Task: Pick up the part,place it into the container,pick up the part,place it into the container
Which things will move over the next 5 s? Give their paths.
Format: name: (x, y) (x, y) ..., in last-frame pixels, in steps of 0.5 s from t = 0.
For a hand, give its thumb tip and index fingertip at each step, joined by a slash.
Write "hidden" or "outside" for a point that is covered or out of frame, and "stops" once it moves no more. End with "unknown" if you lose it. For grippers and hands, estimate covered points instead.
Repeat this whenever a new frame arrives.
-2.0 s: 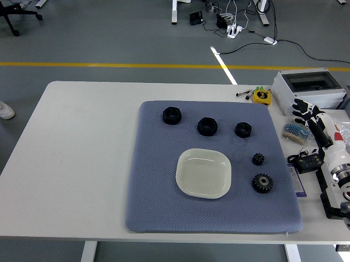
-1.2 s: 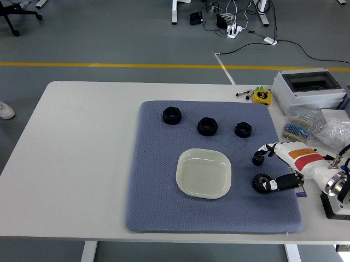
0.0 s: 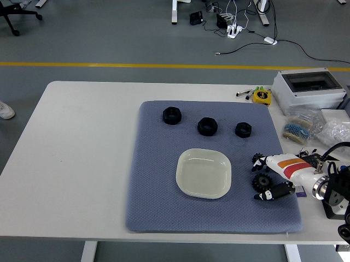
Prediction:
large black gear: (262, 183) (262, 183) (262, 183) (260, 176) (242, 164) (214, 172) (200, 173) (200, 177) stops
white and black robot hand: (254, 197)/(252, 170) (258, 195)/(261, 174) (258, 194)/(261, 173) (255, 186)/(259, 166) (238, 176)/(241, 154) (211, 183)/(211, 162) (198, 184)/(198, 162) (201, 181)/(197, 153) (215, 161)/(212, 126) (247, 161)/(248, 134) (252, 167)/(255, 143)

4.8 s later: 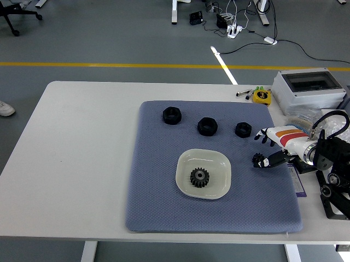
small black gear: (258, 159) (258, 159) (259, 159) (259, 158) (258, 158) (257, 157) (255, 152) (232, 153) (207, 164) (200, 174) (201, 175)
white and black robot hand: (254, 165)/(255, 139) (251, 169)/(256, 149) (253, 165)/(259, 153) (255, 163)/(261, 153) (254, 163)/(260, 153) (253, 161)/(258, 152) (251, 157)/(256, 147) (229, 158)/(233, 148) (204, 170)/(206, 159) (198, 180)/(199, 168) (200, 180)/(201, 168)

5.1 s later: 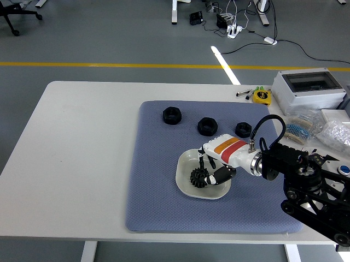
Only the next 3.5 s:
white and black robot hand: (200, 180)/(202, 168) (199, 176)/(198, 157) (206, 138)/(207, 117) (250, 94)/(253, 69) (300, 89)/(293, 76) (296, 104)/(289, 93) (299, 104)/(292, 94) (300, 103)/(293, 93)

